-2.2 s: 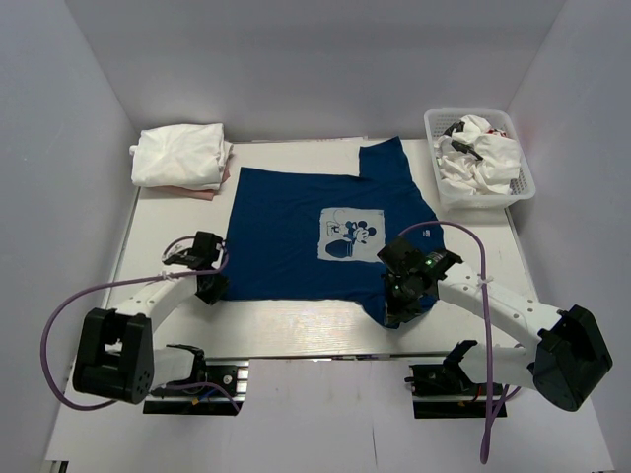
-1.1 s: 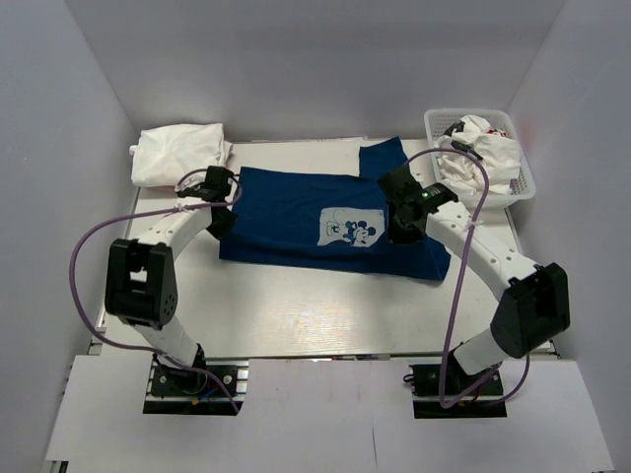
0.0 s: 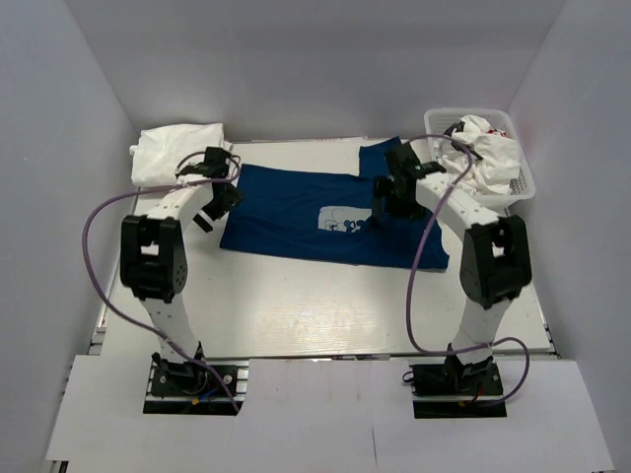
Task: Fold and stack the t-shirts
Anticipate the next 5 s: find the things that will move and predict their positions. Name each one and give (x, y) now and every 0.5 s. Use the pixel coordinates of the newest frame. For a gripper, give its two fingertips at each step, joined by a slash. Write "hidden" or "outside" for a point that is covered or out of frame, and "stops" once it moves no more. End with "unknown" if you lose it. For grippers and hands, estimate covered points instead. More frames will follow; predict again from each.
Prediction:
navy blue t-shirt: (337, 212) (337, 212) (337, 212) (337, 212) (337, 212) (337, 212) (338, 213) (337, 226) (332, 255) stops
robot's left gripper: (211, 228)/(232, 208) (201, 258)/(227, 237) (198, 262)/(224, 241) (200, 260)/(228, 240) (222, 237)/(248, 221) (226, 235)/(252, 220) (233, 231)/(258, 217) (234, 249)/(258, 233) (213, 301)/(239, 281) (212, 233)/(238, 215) (215, 218)/(238, 203)
robot's right gripper: (378, 218)/(407, 220) (361, 234)/(388, 237) (354, 209)/(380, 213) (346, 191)/(370, 192) (370, 196)/(395, 200) (368, 180)/(392, 185) (379, 232)/(405, 240) (383, 248)/(409, 257) (386, 280)/(413, 287) (380, 188)/(409, 192) (375, 175)/(400, 177)

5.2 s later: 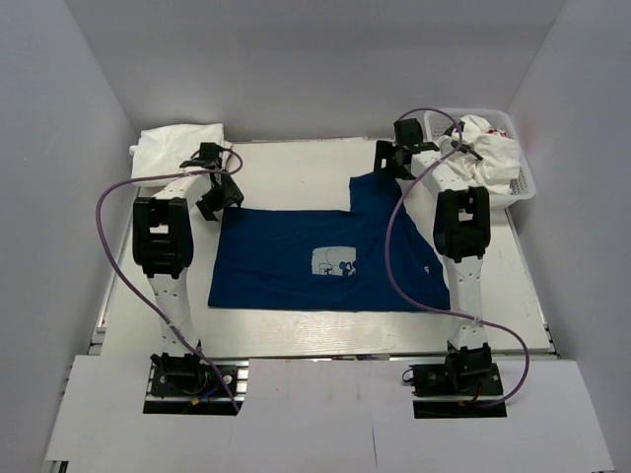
navy blue t-shirt: (332, 255) (332, 255) (332, 255) (332, 261) (331, 270) stops
robot's left gripper: (217, 219)/(238, 207) (233, 211)/(233, 211) (228, 209)/(228, 209) (227, 217)/(227, 217) (219, 233)/(219, 233) (207, 253)/(225, 244) (191, 239)/(219, 220) (229, 261)/(253, 243) (229, 269)/(253, 252) (225, 266)/(250, 249) (221, 261)/(246, 244)
robot's right gripper: (377, 175)/(402, 178) (383, 173)/(384, 173) (388, 182)/(388, 182) (406, 209)/(406, 209) (423, 244)/(423, 244) (417, 276)/(423, 277) (399, 265)/(428, 270) (391, 250)/(420, 252) (386, 247)/(402, 244) (391, 252)/(391, 252) (364, 290)/(370, 291)

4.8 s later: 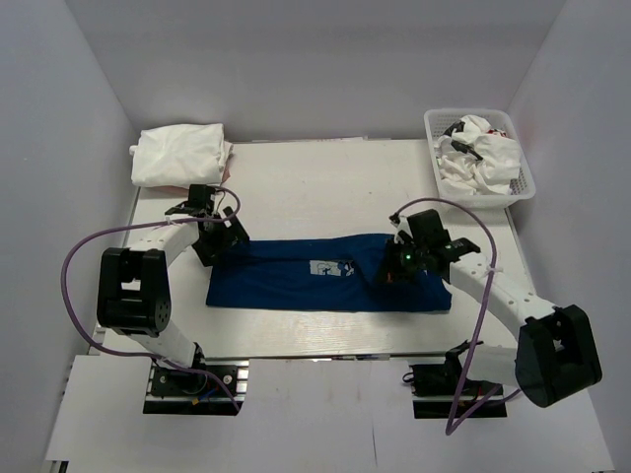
robot's left gripper: (222, 261)/(247, 244) (219, 259)/(245, 242) (221, 239)/(247, 223) (218, 263)/(240, 249) (217, 263)/(239, 249) (216, 263)/(238, 250) (216, 263)/(237, 249) stops
robot's right gripper: (374, 280)/(374, 280) (349, 289)/(372, 290) (391, 256)/(421, 264) (403, 254)/(419, 260) (410, 256)/(410, 256) (426, 255)/(426, 255) (411, 239)/(430, 243) (401, 249)/(413, 246) (418, 237)/(418, 237) (412, 245)/(412, 245) (414, 233)/(414, 233)

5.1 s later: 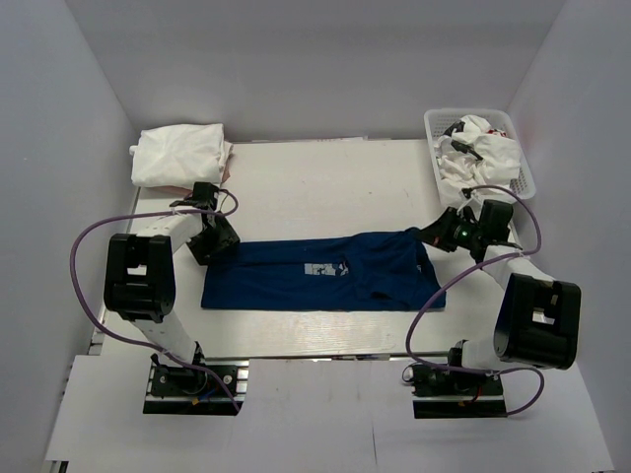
navy blue t-shirt: (325, 274) (322, 273) (320, 273) (319, 262) (319, 251) (317, 254) (315, 259) (314, 259) (314, 259) (317, 251) (320, 237)
robot's left gripper: (211, 264)/(233, 251) (207, 264)/(228, 251) (204, 262)/(230, 247) (210, 250)/(235, 234) (217, 267)/(242, 251) (262, 312)/(287, 294) (290, 353)/(320, 340) (283, 305)/(315, 296) (246, 307)/(278, 293) (244, 313)/(276, 301) (263, 316)/(296, 307)
robot's right gripper: (415, 234)/(415, 234) (423, 233)/(443, 246) (385, 234)/(407, 238) (378, 277)/(400, 287) (377, 242)/(402, 254) (332, 183)/(355, 187) (311, 180)/(333, 184) (308, 169)/(333, 166) (315, 232)/(343, 227) (319, 234)/(346, 231) (316, 212)/(342, 210)

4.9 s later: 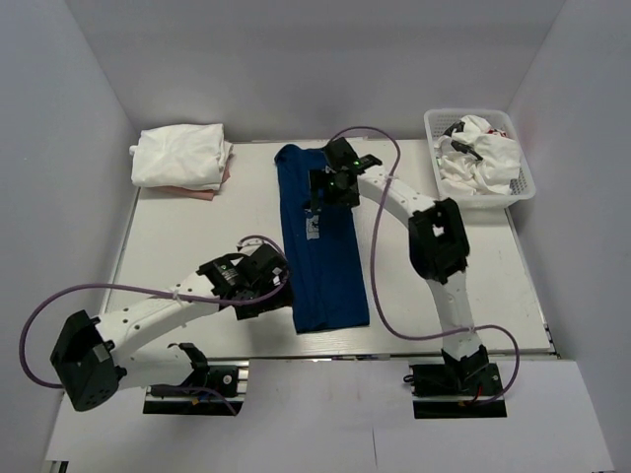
navy blue t-shirt: (320, 237) (320, 237) (320, 237) (320, 237) (320, 237) (320, 237) (320, 235) (319, 231) (318, 215) (318, 210) (318, 208)
robot's left gripper: (259, 313)/(292, 304) (278, 340)/(306, 333) (294, 335)/(308, 331) (308, 335)/(309, 335) (287, 333)/(303, 329) (291, 324)/(300, 322) (299, 332)/(299, 332) (304, 298)/(304, 298) (295, 234)/(295, 234) (282, 220)/(282, 220) (288, 217)/(288, 217)
robot's right gripper: (313, 210)/(339, 208) (357, 280)/(384, 281) (355, 312)/(380, 314) (358, 318)/(369, 319) (365, 318)/(365, 318) (364, 316)/(364, 316) (368, 324)/(368, 324) (357, 291)/(357, 291) (348, 222)/(348, 222) (348, 202)/(348, 202) (350, 205)/(350, 205)

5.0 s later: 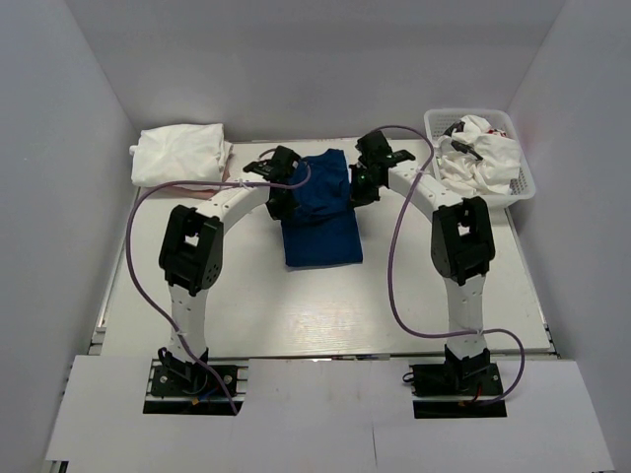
navy blue t-shirt: (318, 208) (318, 208) (318, 208) (318, 208) (317, 207) (317, 207) (317, 208) (320, 221) (328, 249) (332, 263) (334, 258)
robot's left gripper: (287, 217)/(287, 217) (274, 198)/(302, 187) (240, 248)/(270, 236) (227, 272)/(257, 257) (243, 268)/(273, 256) (270, 266)/(293, 258) (290, 260)/(294, 258) (293, 268)/(293, 268) (287, 271)/(287, 271) (288, 249)/(288, 249) (298, 224)/(298, 224)
robot's right gripper: (350, 206)/(350, 206) (333, 193)/(358, 195) (317, 235)/(338, 234) (295, 209)/(317, 207) (313, 189)/(338, 189) (344, 249)/(368, 254) (343, 250)/(357, 254) (359, 264)/(359, 264) (378, 267)/(378, 267) (377, 249)/(377, 249) (379, 236)/(379, 236)

